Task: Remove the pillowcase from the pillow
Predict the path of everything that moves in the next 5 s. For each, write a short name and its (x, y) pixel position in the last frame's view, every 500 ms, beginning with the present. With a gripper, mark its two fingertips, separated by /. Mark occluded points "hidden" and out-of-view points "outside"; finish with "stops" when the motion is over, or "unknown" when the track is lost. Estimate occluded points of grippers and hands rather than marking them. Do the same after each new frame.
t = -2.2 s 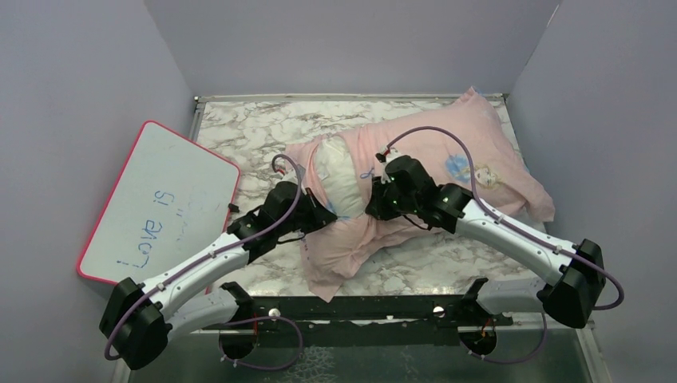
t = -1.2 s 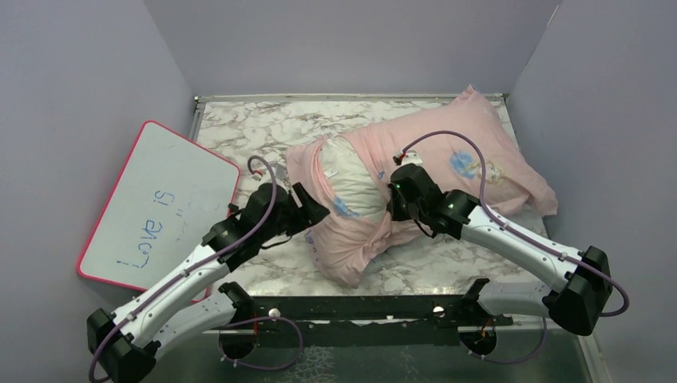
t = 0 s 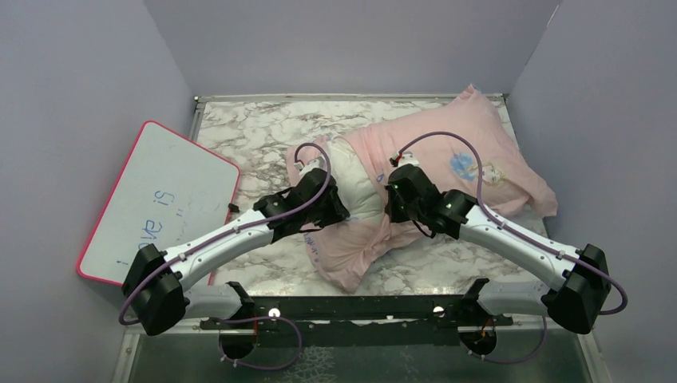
robot's left gripper: (343, 217)/(349, 215) (328, 236)/(328, 236) (327, 220)/(355, 212) (346, 214)/(346, 214) (329, 229)/(329, 229) (325, 241)/(325, 241) (330, 237)/(330, 237) (329, 238)/(329, 238) (327, 238)/(327, 238) (326, 236)/(326, 236) (321, 238)/(339, 230)
robot's right gripper: (388, 208)/(388, 208) (388, 207)/(388, 207) (388, 207)/(388, 207) (388, 206)/(388, 206) (386, 207)/(386, 207) (380, 210)/(380, 209) (330, 224)/(344, 216) (326, 221)/(356, 218) (345, 207)/(345, 207) (353, 196)/(353, 196) (352, 194)/(352, 194)

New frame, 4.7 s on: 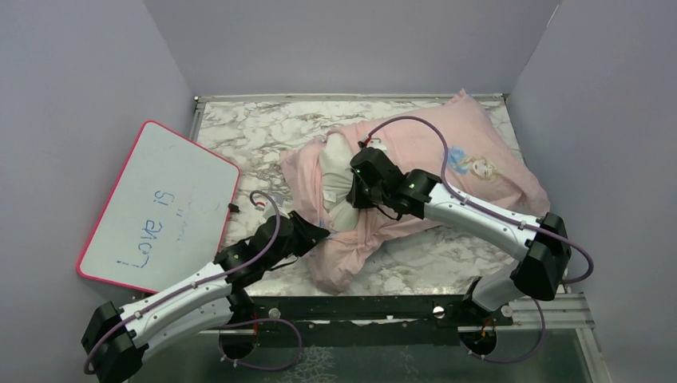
white pillow: (426, 177) (428, 173) (429, 170) (436, 163) (436, 164) (438, 168) (438, 168) (436, 169) (430, 172) (427, 175) (425, 176)
robot's left gripper: (325, 237)/(328, 234) (319, 249)/(341, 241) (310, 267)/(333, 262) (330, 262)/(330, 262) (327, 266)/(327, 266) (315, 232)/(342, 224) (325, 212)/(351, 207) (337, 214)/(337, 214) (322, 238)/(322, 238) (326, 243)/(326, 243) (325, 247)/(325, 247)
robot's right gripper: (352, 196)/(352, 196) (352, 193)/(352, 193) (350, 189)/(350, 189) (357, 172)/(357, 172) (358, 169)/(358, 169) (360, 191)/(360, 191) (361, 191)/(361, 191) (364, 188)/(364, 188) (358, 192)/(358, 192) (347, 202)/(358, 200) (343, 221)/(362, 217)

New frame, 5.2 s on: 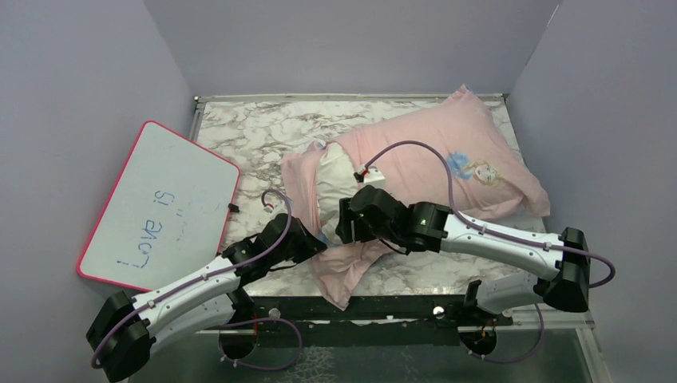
white pillow: (425, 176) (425, 175) (424, 175) (425, 170) (425, 166) (425, 165) (425, 164) (427, 164) (430, 163) (427, 162) (420, 165)
robot's left gripper: (325, 247)/(325, 247) (324, 247)/(324, 247) (324, 244)/(324, 244) (331, 236)/(331, 236) (330, 243)/(341, 238) (338, 254)/(338, 254) (337, 251)/(337, 251) (320, 248)/(343, 238) (325, 212)/(344, 206) (327, 232)/(327, 232) (322, 240)/(324, 239)
robot's right gripper: (338, 229)/(359, 224) (337, 224)/(351, 226) (345, 214)/(345, 214) (349, 196)/(349, 196) (350, 206)/(350, 206) (349, 205)/(349, 205) (349, 198)/(350, 198) (356, 201)/(356, 201) (358, 203)/(358, 203) (359, 193)/(359, 193) (365, 222)/(366, 222)

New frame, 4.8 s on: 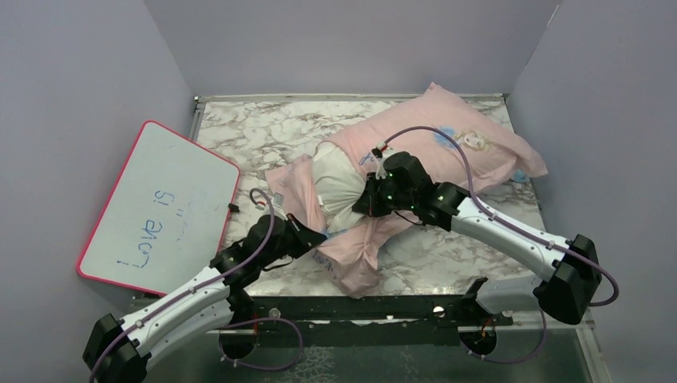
pink pillowcase: (405, 180) (406, 185) (407, 187) (409, 187) (410, 187) (411, 187) (413, 190) (413, 193) (412, 196) (410, 199) (412, 202)
white pillow: (421, 163) (420, 167) (421, 169) (421, 171) (421, 172) (420, 173) (423, 176) stops
robot's left gripper: (324, 239)/(324, 239) (302, 217)/(324, 210) (265, 179)/(292, 168) (298, 188)/(315, 180) (309, 190)/(309, 190) (296, 188)/(301, 185) (296, 181)/(305, 177) (303, 170)/(303, 170) (300, 186)/(300, 186) stops
robot's right gripper: (356, 205)/(356, 205) (360, 212)/(373, 209) (343, 178)/(362, 170) (318, 168)/(338, 157) (343, 181)/(343, 181) (349, 189)/(349, 189) (347, 190)/(347, 190) (348, 197)/(348, 197) (327, 199)/(337, 183) (319, 203)/(333, 187) (336, 195)/(336, 195)

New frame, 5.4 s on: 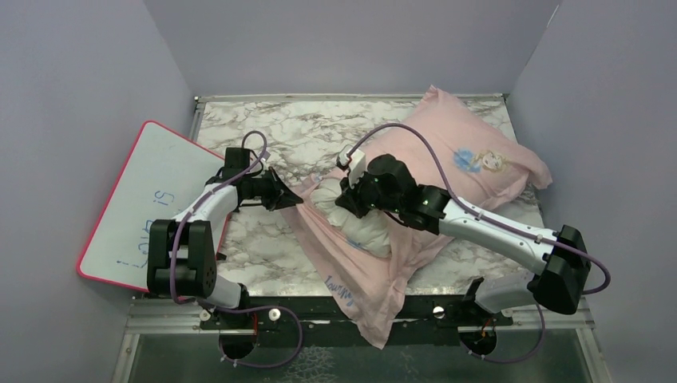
robot's left gripper: (300, 200)/(300, 200) (300, 193)/(300, 193) (297, 197)/(297, 197) (298, 209)/(312, 202) (307, 218)/(307, 218) (278, 206)/(278, 206) (290, 216)/(290, 216) (300, 222)/(300, 222) (283, 224)/(296, 216) (287, 225)/(303, 216) (297, 231)/(303, 226)
robot's right gripper: (337, 201)/(337, 201) (315, 194)/(328, 180) (330, 206)/(333, 203) (333, 204)/(333, 204) (332, 203)/(332, 203) (328, 201)/(328, 201) (330, 203)/(330, 203) (319, 167)/(319, 167) (314, 155)/(332, 145) (346, 211)/(361, 202) (374, 198)/(374, 198)

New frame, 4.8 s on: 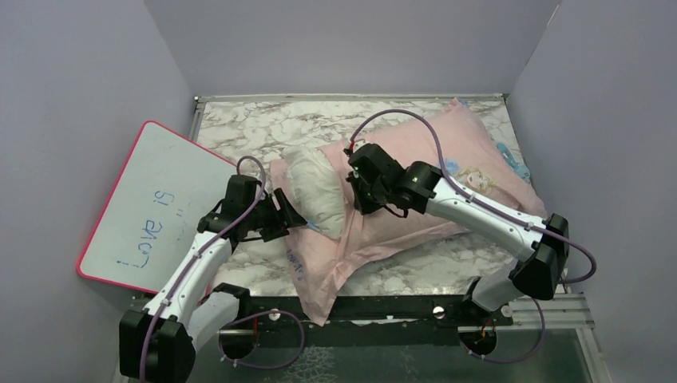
pink pillowcase: (406, 205) (411, 204) (413, 202) (413, 201) (413, 200) (412, 199) (397, 192) (382, 184) (366, 177) stops
white pillow: (413, 185) (417, 186) (419, 185) (419, 183) (419, 181) (418, 180) (404, 170) (389, 159) (374, 149) stops
robot's left gripper: (291, 230)/(306, 222) (297, 233)/(302, 230) (295, 233)/(304, 227) (293, 238)/(306, 229) (295, 249)/(306, 238) (285, 198)/(304, 183) (313, 185)/(325, 177) (321, 180)/(321, 180) (311, 193)/(311, 193) (321, 191)/(321, 191) (322, 190)/(322, 190)
robot's right gripper: (358, 204)/(358, 204) (390, 216)/(390, 216) (367, 204)/(387, 197) (315, 213)/(335, 197) (309, 210)/(332, 191) (338, 209)/(367, 193) (405, 225)/(439, 230) (402, 213)/(432, 217) (380, 169)/(408, 166) (386, 224)/(406, 224) (391, 244)/(396, 245)

